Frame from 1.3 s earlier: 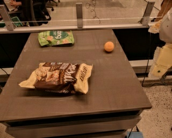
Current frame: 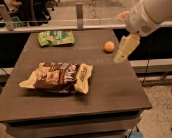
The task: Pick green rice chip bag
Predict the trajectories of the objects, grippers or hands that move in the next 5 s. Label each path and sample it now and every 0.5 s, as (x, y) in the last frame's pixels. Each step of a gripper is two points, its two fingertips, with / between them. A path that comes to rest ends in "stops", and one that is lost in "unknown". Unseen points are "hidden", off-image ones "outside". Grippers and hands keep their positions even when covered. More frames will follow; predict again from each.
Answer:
robot gripper: (117, 62)/(119, 53) (103, 59)/(105, 50) (89, 58)/(92, 48) (73, 56)/(76, 46) (61, 54)/(64, 42) (57, 51)/(60, 39) (55, 51)/(58, 37) (54, 51)/(57, 37) (53, 49)/(56, 38) (52, 45)/(55, 39) (53, 43)/(55, 39)

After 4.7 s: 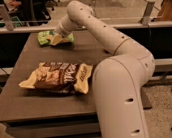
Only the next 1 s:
robot gripper: (52, 44)/(54, 39) (53, 42)/(54, 38) (51, 40)/(53, 36)

